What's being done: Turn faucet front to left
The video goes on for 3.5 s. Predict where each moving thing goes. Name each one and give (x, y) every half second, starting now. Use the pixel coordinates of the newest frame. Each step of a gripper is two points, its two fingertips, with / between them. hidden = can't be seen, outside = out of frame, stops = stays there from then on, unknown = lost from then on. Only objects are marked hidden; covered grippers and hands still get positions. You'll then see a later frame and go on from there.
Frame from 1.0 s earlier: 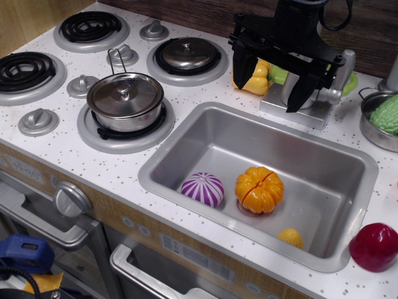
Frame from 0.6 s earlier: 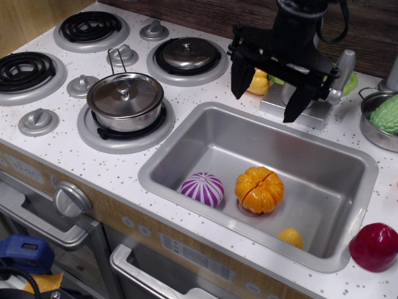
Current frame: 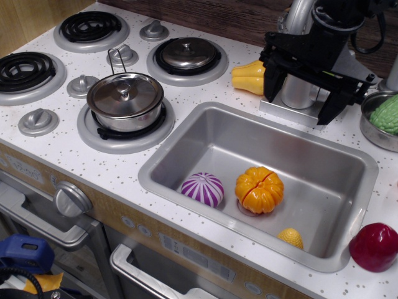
silver faucet spout: (303, 28) (303, 28) (301, 27) (292, 23) (284, 19) (280, 12) (280, 9) (282, 7)
black robot gripper: (270, 102)/(319, 125) (290, 91)/(338, 114) (296, 80)/(341, 105) (278, 72)/(318, 98) (259, 64)/(295, 90) (245, 44)/(277, 70) (243, 37)/(272, 63) (246, 27)/(274, 55)

